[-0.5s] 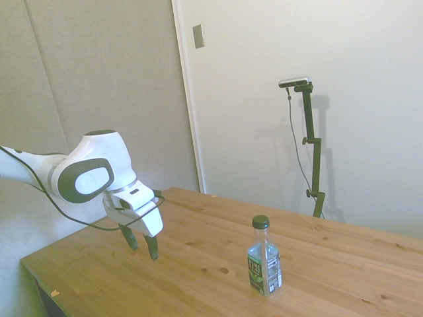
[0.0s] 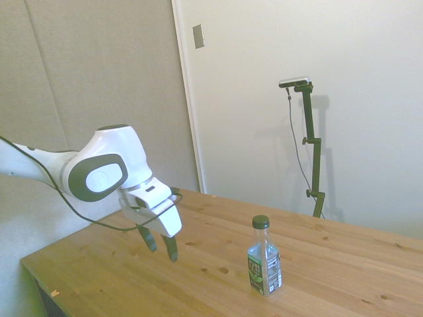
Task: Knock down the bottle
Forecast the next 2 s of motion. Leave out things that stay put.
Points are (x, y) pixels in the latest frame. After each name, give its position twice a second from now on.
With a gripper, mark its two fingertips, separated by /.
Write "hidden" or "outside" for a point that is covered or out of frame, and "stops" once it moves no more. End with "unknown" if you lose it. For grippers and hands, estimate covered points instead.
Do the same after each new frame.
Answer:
gripper: (177, 258)/(158, 248) (220, 258)/(199, 246) (235, 253)/(216, 241) (249, 244)/(240, 238) (255, 233)/(253, 231)

